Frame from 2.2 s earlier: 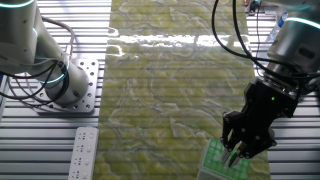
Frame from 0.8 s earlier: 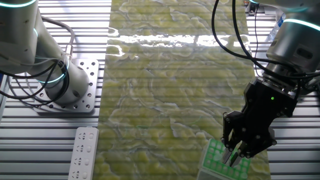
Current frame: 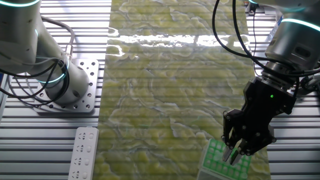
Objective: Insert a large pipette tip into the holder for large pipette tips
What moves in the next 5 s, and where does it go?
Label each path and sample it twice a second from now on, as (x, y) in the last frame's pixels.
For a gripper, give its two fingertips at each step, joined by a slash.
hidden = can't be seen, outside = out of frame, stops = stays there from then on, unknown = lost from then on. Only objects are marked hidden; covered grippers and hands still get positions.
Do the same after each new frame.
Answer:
large translucent pipette tip: (231, 157) (231, 157) (231, 157) (231, 157) (230, 156) (230, 156) (230, 156) (229, 156) (229, 159) (228, 161) (227, 162)
gripper: (227, 158)/(230, 160) (227, 159)/(230, 160) (227, 158)/(230, 160) (227, 157)/(230, 159) (227, 156)/(230, 158) (227, 156)/(230, 158) (226, 155)/(230, 157) (227, 154)/(230, 156) (225, 153)/(232, 157) (220, 146)/(239, 156) (226, 138)/(229, 140)

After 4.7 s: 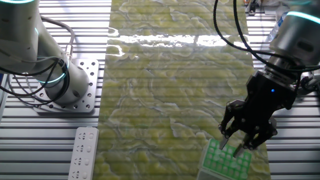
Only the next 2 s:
gripper: (221, 144)/(236, 153) (226, 131)/(227, 131) (221, 108)/(221, 108) (216, 89)/(216, 89) (209, 78)/(209, 78)

